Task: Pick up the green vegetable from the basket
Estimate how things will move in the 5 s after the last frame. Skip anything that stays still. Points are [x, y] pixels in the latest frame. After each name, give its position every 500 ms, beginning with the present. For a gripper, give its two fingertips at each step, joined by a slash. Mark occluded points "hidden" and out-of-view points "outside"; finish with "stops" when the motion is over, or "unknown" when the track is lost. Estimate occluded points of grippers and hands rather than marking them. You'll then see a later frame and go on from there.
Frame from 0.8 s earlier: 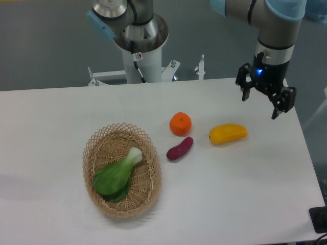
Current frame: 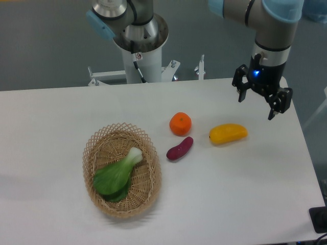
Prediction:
gripper: [269, 119]/[242, 102] [250, 122]/[222, 107] [206, 140]/[179, 125] [163, 154]/[140, 137] [146, 161]/[127, 142] [142, 160]/[124, 142] [141, 165]/[122, 147] [140, 164]/[122, 147] [140, 162]/[128, 150] [139, 161]/[129, 153] [138, 161]/[130, 153]

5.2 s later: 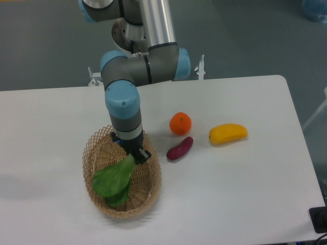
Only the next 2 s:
green bok choy: [115, 179] [139, 182] [179, 181] [212, 166] [225, 156]
gripper: [139, 162]/[130, 154] [155, 168]/[145, 160] [196, 165]/[184, 159] [235, 149]/[223, 142] [248, 137]/[236, 130]

